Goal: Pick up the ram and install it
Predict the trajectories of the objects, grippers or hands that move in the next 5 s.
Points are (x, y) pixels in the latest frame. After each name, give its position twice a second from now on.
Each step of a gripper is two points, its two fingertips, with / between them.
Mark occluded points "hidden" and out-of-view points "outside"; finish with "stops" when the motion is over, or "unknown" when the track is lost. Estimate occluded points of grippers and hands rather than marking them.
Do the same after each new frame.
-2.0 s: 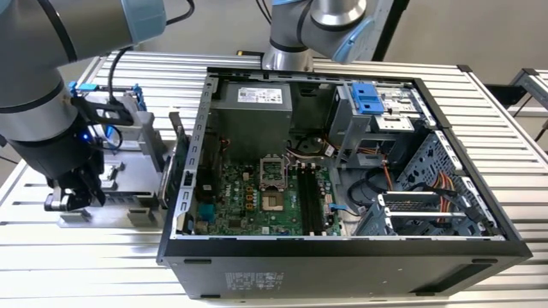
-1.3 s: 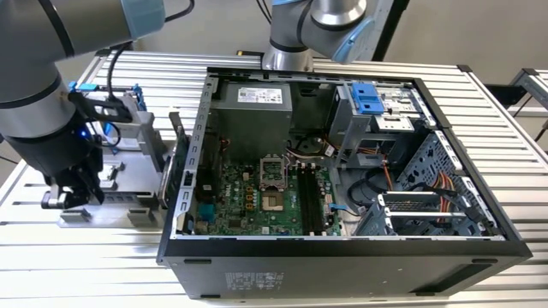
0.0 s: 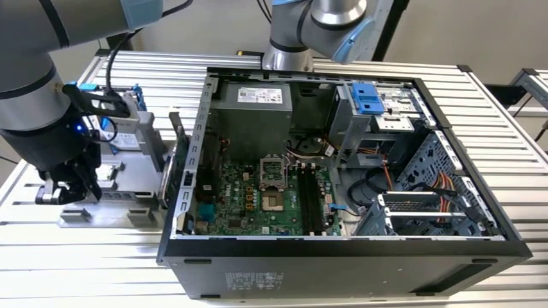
RAM stick: (93, 196) (91, 195) (90, 193) (89, 192) (88, 190) (88, 189) (87, 188) (86, 186) (85, 184) (84, 182) (82, 180)
gripper: (94, 197)/(94, 197) (93, 195)/(93, 195) (91, 194)/(91, 194) (91, 192)/(91, 192) (90, 191)/(90, 191) (89, 190)/(89, 190) (87, 188)/(87, 188) (86, 186)/(86, 186) (85, 185)/(85, 185) (84, 183)/(84, 183) (82, 181)/(82, 181)

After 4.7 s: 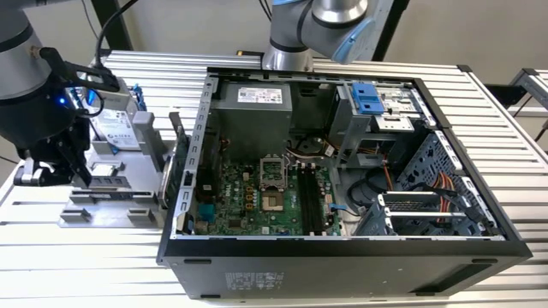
RAM stick: (83, 181) (82, 178) (81, 175) (80, 172) (79, 169) (77, 166) (76, 163) (75, 159) (74, 156) (72, 152) (71, 148)
gripper: (83, 182)/(83, 182) (82, 180)/(82, 180) (81, 177)/(81, 177) (80, 174)/(80, 174) (79, 171)/(79, 171) (78, 167)/(78, 167) (77, 163)/(77, 163) (75, 160)/(75, 160) (74, 157)/(74, 157) (73, 153)/(73, 153) (73, 148)/(73, 148)

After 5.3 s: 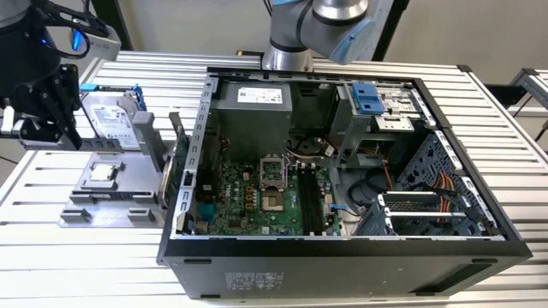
RAM stick: (71, 145) (69, 140) (68, 135) (66, 131) (65, 128) (64, 127) (66, 127) (69, 127) (73, 127) (78, 127) (83, 127)
gripper: (74, 145)/(74, 145) (72, 140)/(72, 140) (70, 135)/(70, 135) (68, 132)/(68, 132) (66, 129)/(66, 129) (66, 129)/(66, 129) (69, 129)/(69, 129) (72, 129)/(72, 129) (76, 129)/(76, 129) (81, 129)/(81, 129) (87, 129)/(87, 129)

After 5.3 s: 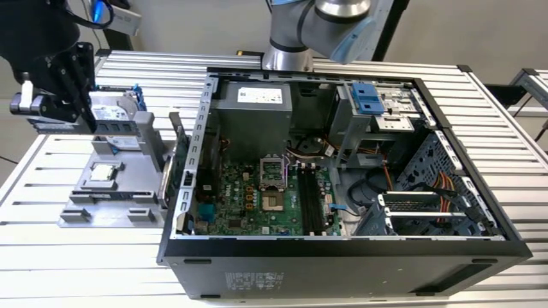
RAM stick: (86, 127) (90, 127) (94, 127) (96, 127) (96, 125) (100, 125) (104, 125) (105, 125) (109, 125) (114, 125) (120, 125)
gripper: (90, 129)/(90, 129) (94, 129)/(94, 129) (98, 129)/(98, 129) (99, 128)/(99, 128) (99, 127)/(99, 127) (104, 127)/(104, 127) (107, 127)/(107, 127) (107, 127)/(107, 127) (112, 127)/(112, 127) (118, 127)/(118, 127) (123, 127)/(123, 127)

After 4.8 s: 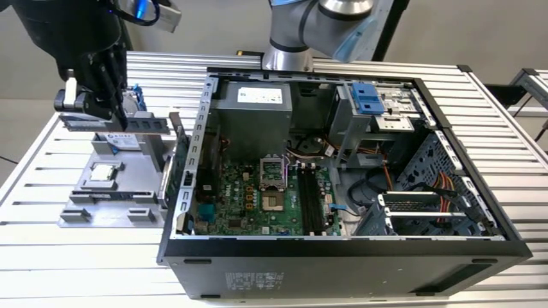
RAM stick: (117, 125) (124, 125) (129, 125) (135, 125) (142, 125) (149, 125) (153, 125) (156, 125) (162, 126) (168, 126) (174, 126)
gripper: (121, 127)/(121, 127) (127, 127)/(127, 127) (133, 127)/(133, 127) (139, 127)/(139, 127) (147, 127)/(147, 127) (153, 127)/(153, 127) (157, 127)/(157, 127) (162, 127)/(162, 127) (168, 128)/(168, 128) (174, 128)/(174, 128) (181, 128)/(181, 128)

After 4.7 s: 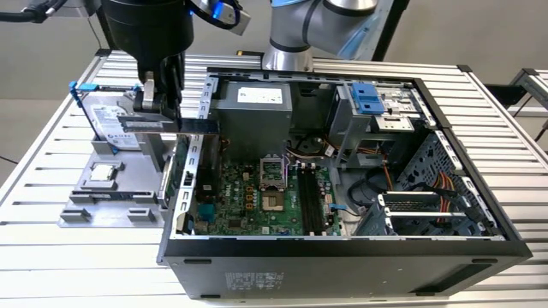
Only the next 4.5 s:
RAM stick: (170, 126) (177, 126) (184, 126) (190, 126) (198, 126) (205, 126) (212, 126) (218, 126) (224, 127) (231, 127)
gripper: (177, 128)/(177, 128) (183, 128)/(183, 128) (189, 128)/(189, 128) (196, 128)/(196, 128) (203, 128)/(203, 128) (209, 128)/(209, 128) (216, 128)/(216, 128) (223, 128)/(223, 128) (229, 129)/(229, 129) (236, 129)/(236, 129)

